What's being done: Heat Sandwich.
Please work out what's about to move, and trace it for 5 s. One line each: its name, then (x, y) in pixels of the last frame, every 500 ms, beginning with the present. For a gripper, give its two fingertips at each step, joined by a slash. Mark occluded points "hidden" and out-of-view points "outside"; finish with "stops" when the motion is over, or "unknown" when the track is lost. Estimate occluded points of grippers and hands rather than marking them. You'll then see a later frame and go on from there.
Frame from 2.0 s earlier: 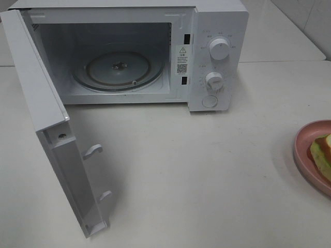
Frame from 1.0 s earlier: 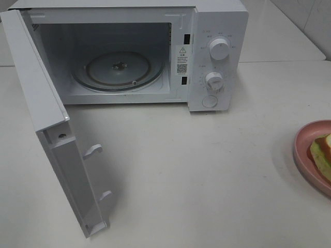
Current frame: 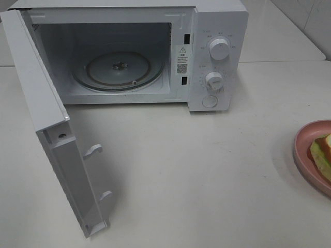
white microwave door: (51, 119) (51, 119) (51, 119) (51, 119) (51, 119) (51, 119) (51, 119) (94, 97) (106, 66) stops
black robot gripper: outside outside outside outside outside outside outside (53, 76)/(61, 106) (96, 63)/(105, 91) (130, 59)/(143, 86) (160, 56)/(177, 81)

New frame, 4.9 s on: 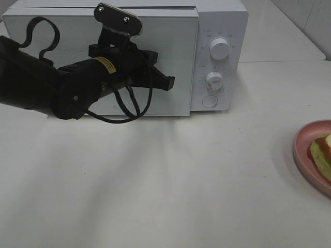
black robot gripper: (157, 56)/(173, 82) (173, 54)/(192, 78) (175, 55)/(193, 78) (162, 57)/(180, 77) (152, 89)/(162, 101) (127, 133)/(133, 148) (72, 154)/(75, 173) outside outside outside outside

